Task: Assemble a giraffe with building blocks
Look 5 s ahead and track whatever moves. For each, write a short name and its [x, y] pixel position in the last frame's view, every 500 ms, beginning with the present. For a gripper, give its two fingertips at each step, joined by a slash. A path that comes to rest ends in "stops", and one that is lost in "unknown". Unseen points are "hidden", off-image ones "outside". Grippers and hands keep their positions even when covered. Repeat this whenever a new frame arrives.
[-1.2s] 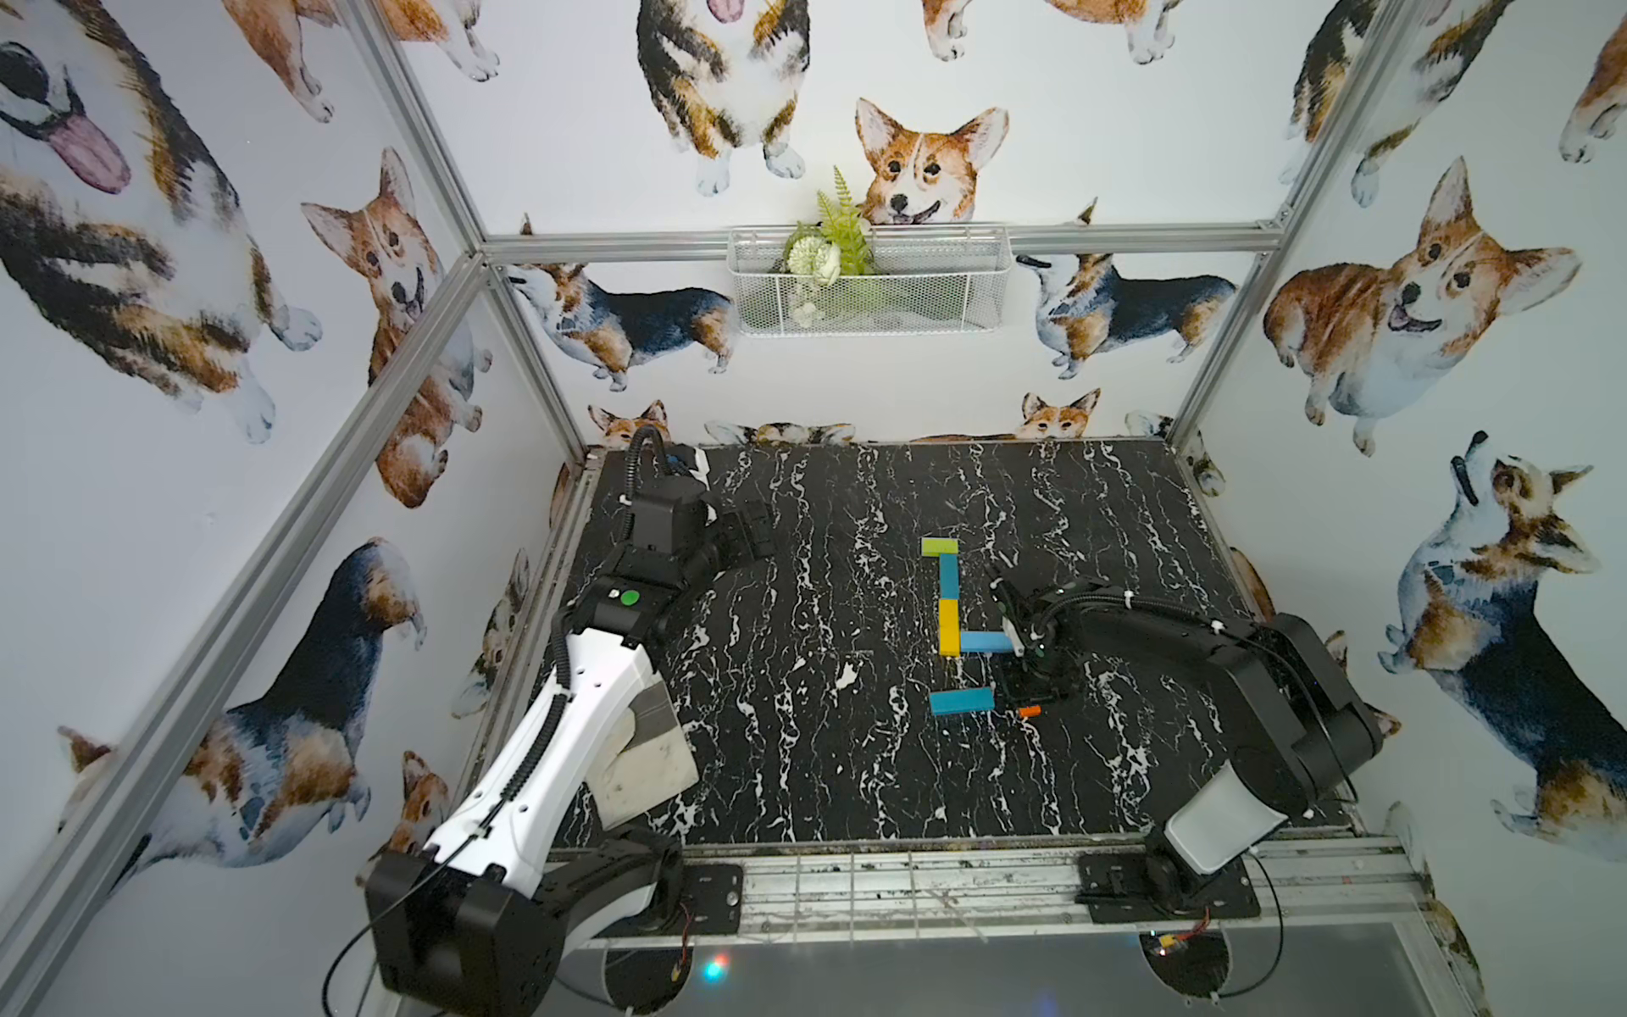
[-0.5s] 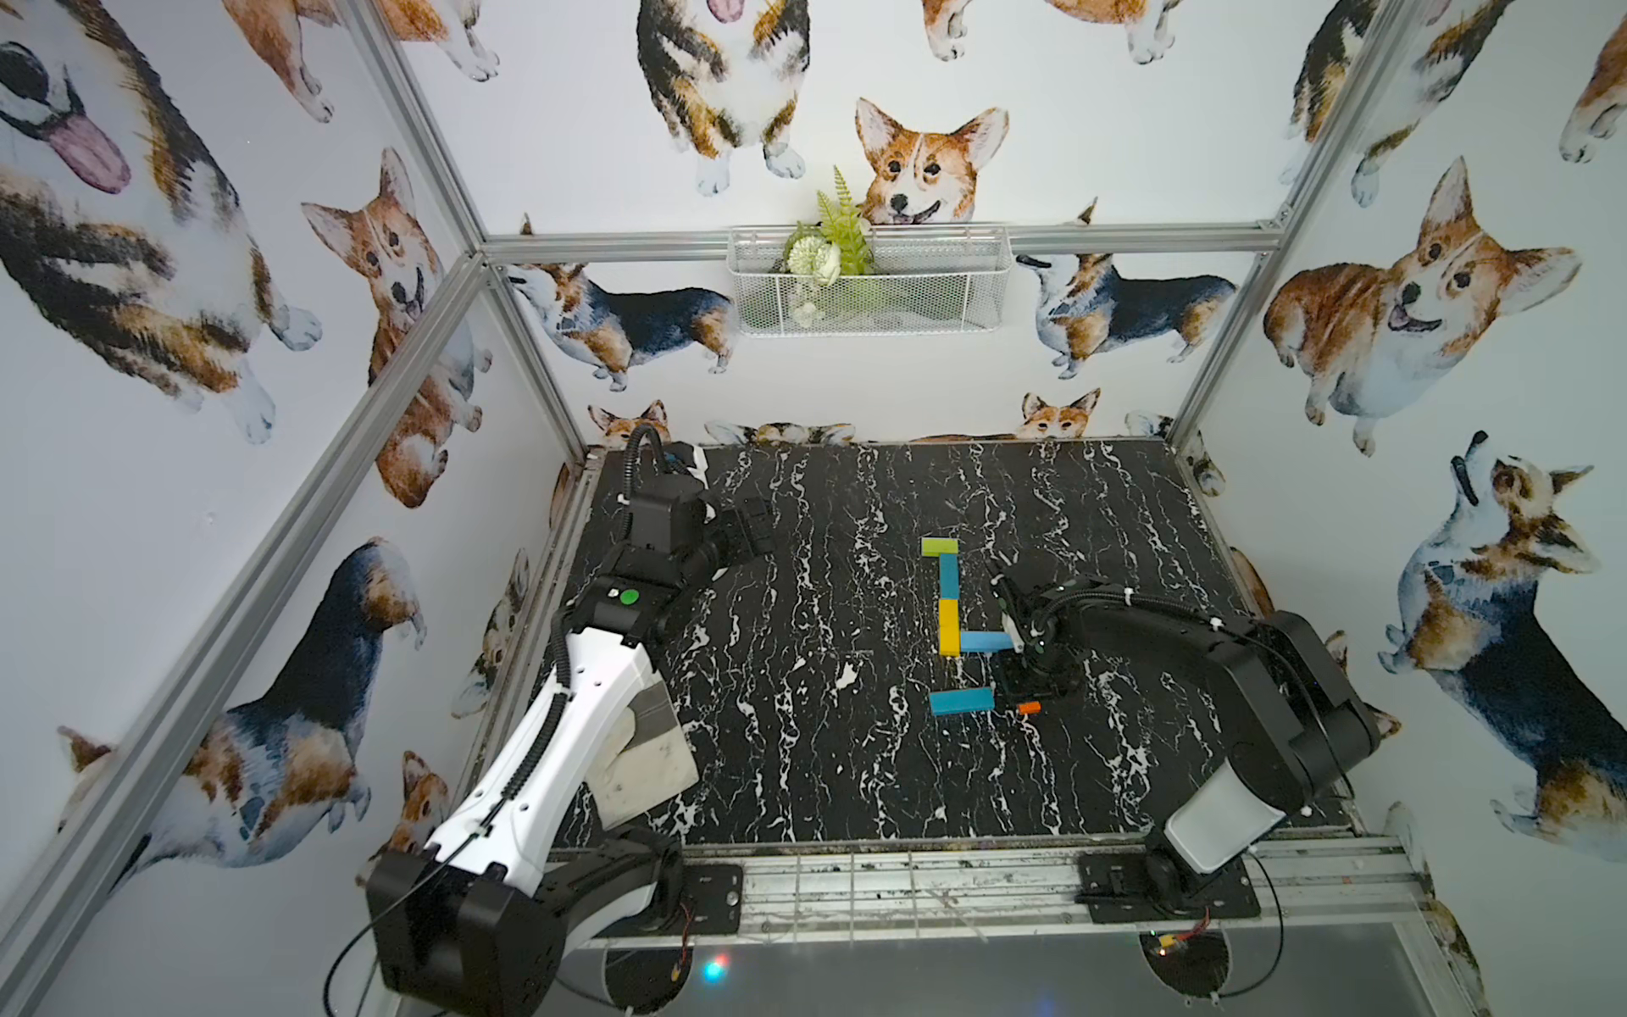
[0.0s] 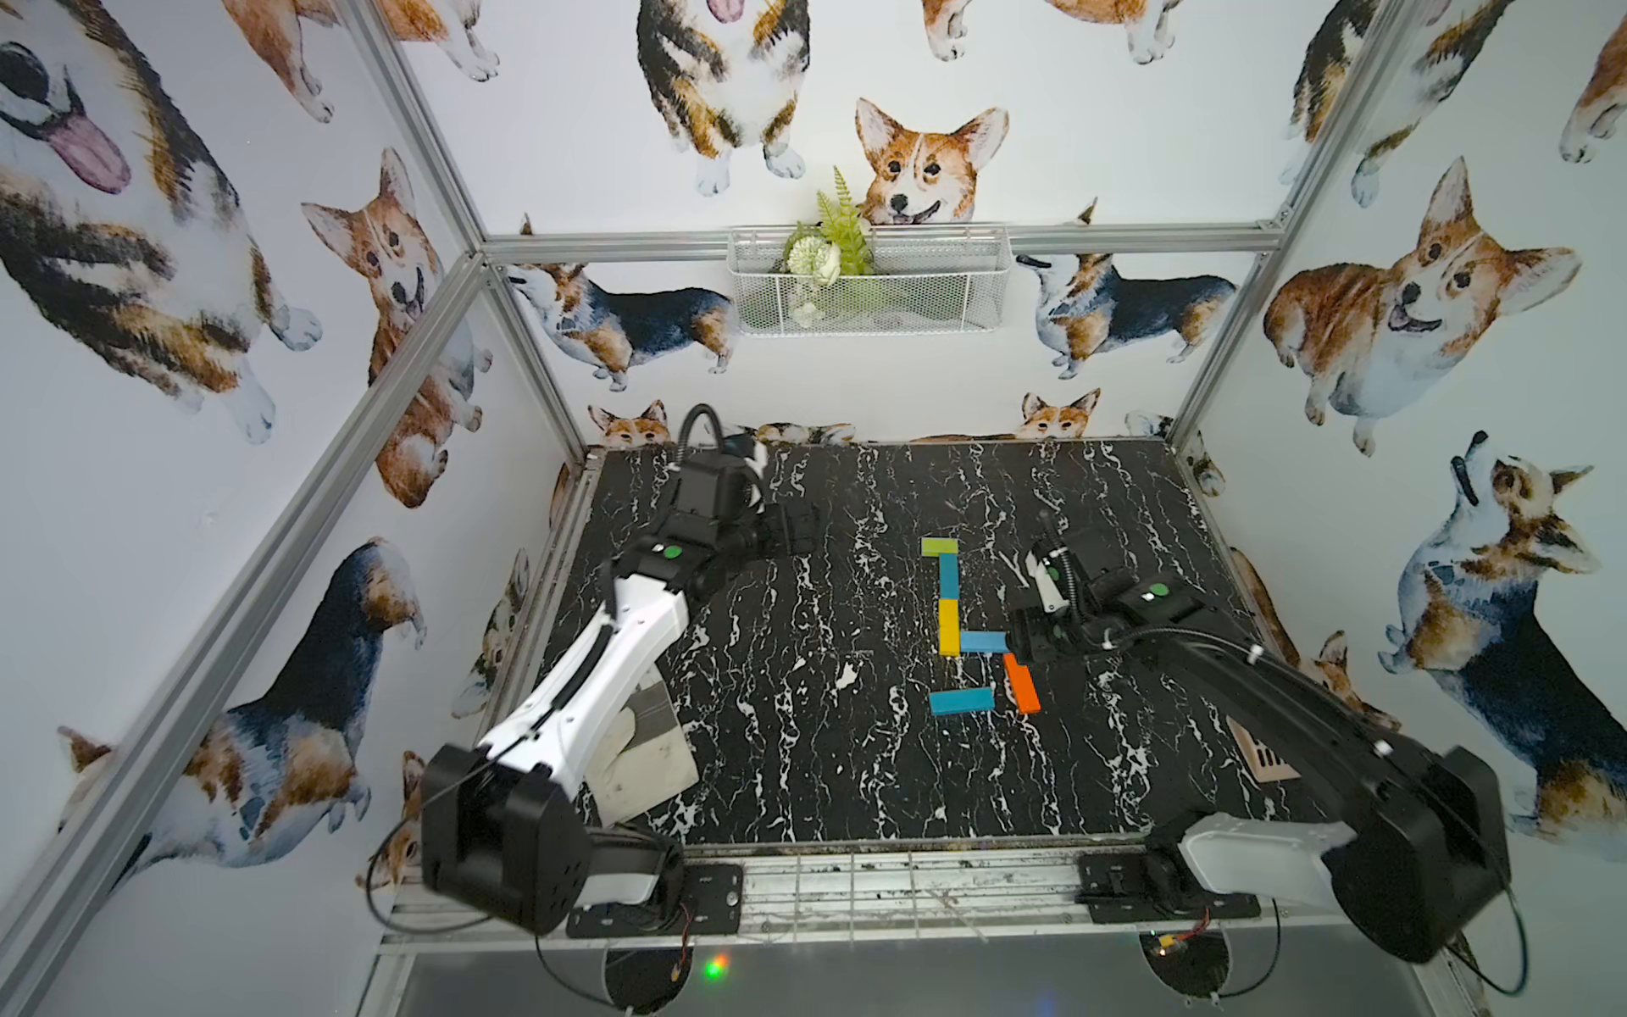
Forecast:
teal rectangular block: [961, 699] [961, 699] [960, 698] [975, 688] [993, 679] [949, 677] stops
left gripper: [816, 544]/[813, 514] [911, 655]/[908, 626] [963, 711]/[958, 685] [983, 697]/[968, 680] [1000, 686]/[977, 676] [958, 685]/[934, 673] [941, 686]/[916, 673] [947, 686]/[922, 674] [954, 689]/[925, 675] [956, 657]/[922, 642] [827, 568]/[811, 544]
right gripper: [1012, 653]/[1014, 628] [1050, 665]/[1051, 635] [1077, 669]/[1077, 636] [1086, 666]/[1086, 633] [1086, 665]/[1086, 633] [1086, 664]/[1086, 633] [1086, 664]/[1086, 633] [1086, 664]/[1086, 633] [1086, 664]/[1086, 633] [1086, 664]/[1086, 633] [1079, 636]/[1082, 608]

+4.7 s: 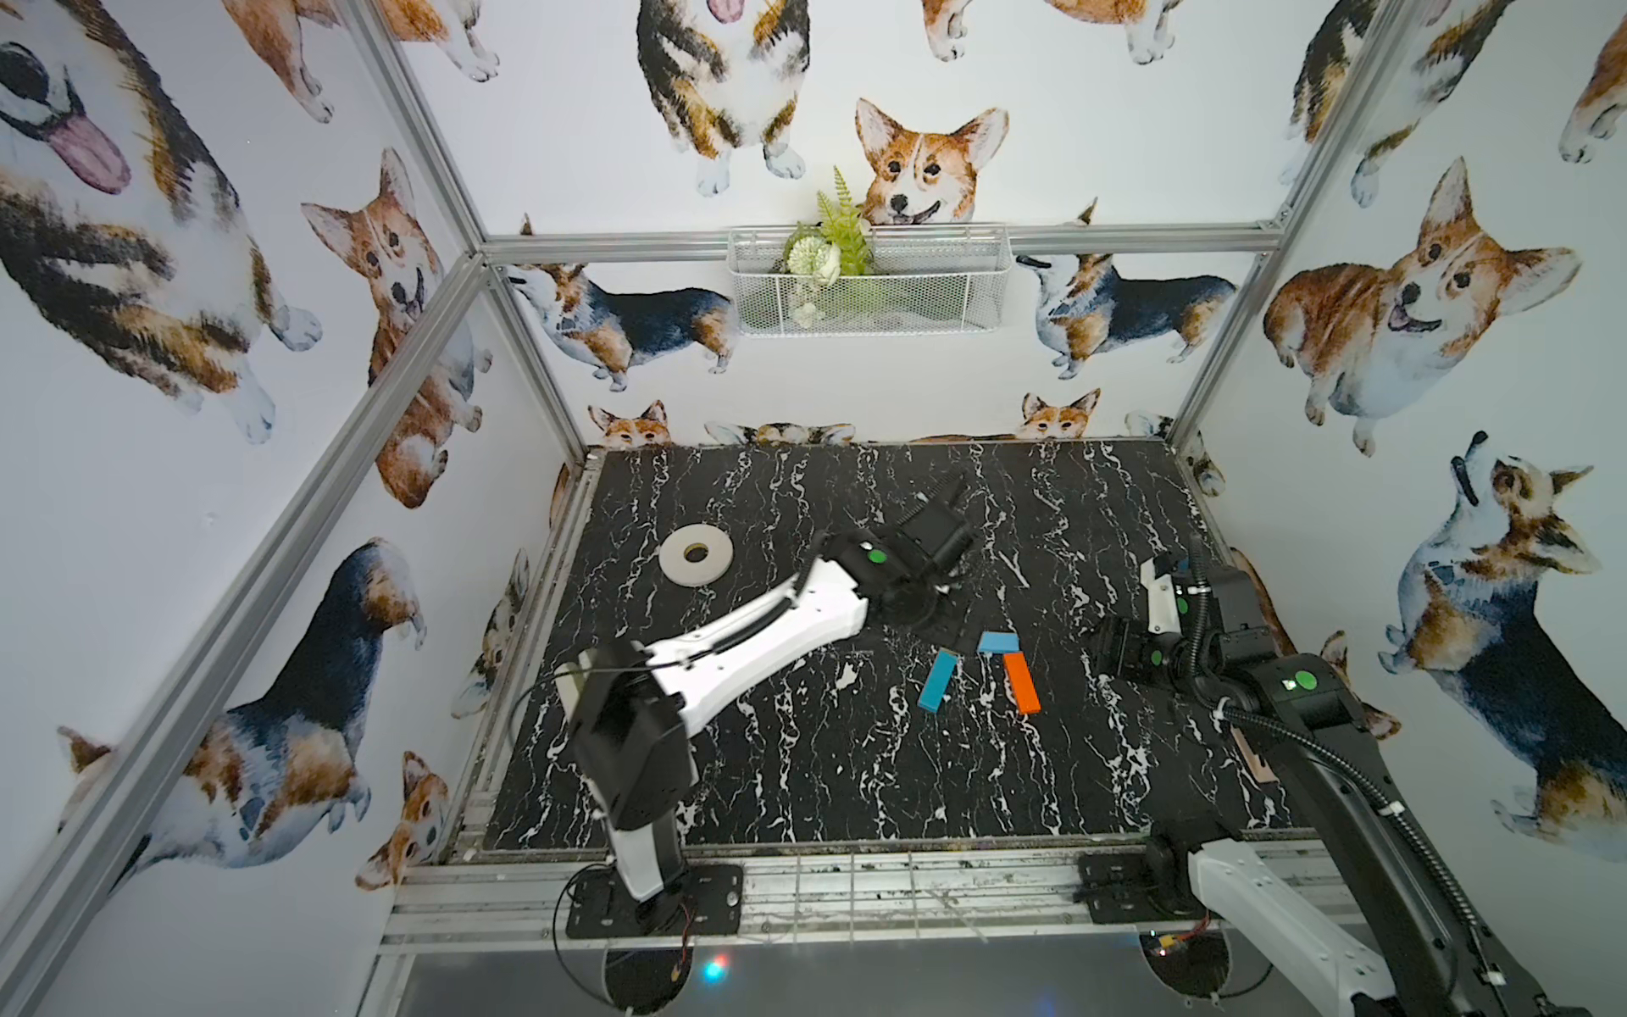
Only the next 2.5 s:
left gripper: [951, 620]/[918, 605] [765, 542]/[758, 514] [719, 610]/[697, 600] [722, 580]/[702, 572] [730, 608]/[717, 590] [735, 625]/[727, 605]
right gripper: [1086, 664]/[1086, 633] [1075, 623]/[1080, 595] [1088, 608]/[1096, 585] [1083, 628]/[1091, 608] stops

